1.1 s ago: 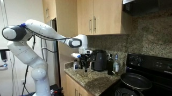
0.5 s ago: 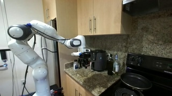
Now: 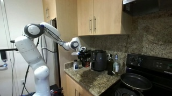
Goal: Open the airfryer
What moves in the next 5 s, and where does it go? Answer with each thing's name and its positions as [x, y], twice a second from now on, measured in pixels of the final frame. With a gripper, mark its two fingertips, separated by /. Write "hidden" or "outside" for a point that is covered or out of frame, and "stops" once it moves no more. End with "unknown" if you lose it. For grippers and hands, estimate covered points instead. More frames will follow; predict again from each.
gripper: [86, 62]/[82, 61] [87, 64]/[83, 63] [90, 66]/[87, 64] [91, 65]/[88, 63] [92, 63]/[88, 61] [93, 63]/[90, 62] [93, 63]/[89, 62] [94, 64]/[90, 63] [94, 65]/[91, 64] [93, 65]/[92, 64] [92, 65]/[91, 65]

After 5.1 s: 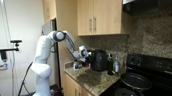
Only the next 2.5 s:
black air fryer basket: [96, 65] [95, 66] [93, 66] stops
gripper: [91, 65]/[90, 65] [89, 66]/[89, 65] [87, 66]/[87, 66] [86, 68]/[85, 67] [85, 70]/[84, 69] [85, 68]/[82, 66]

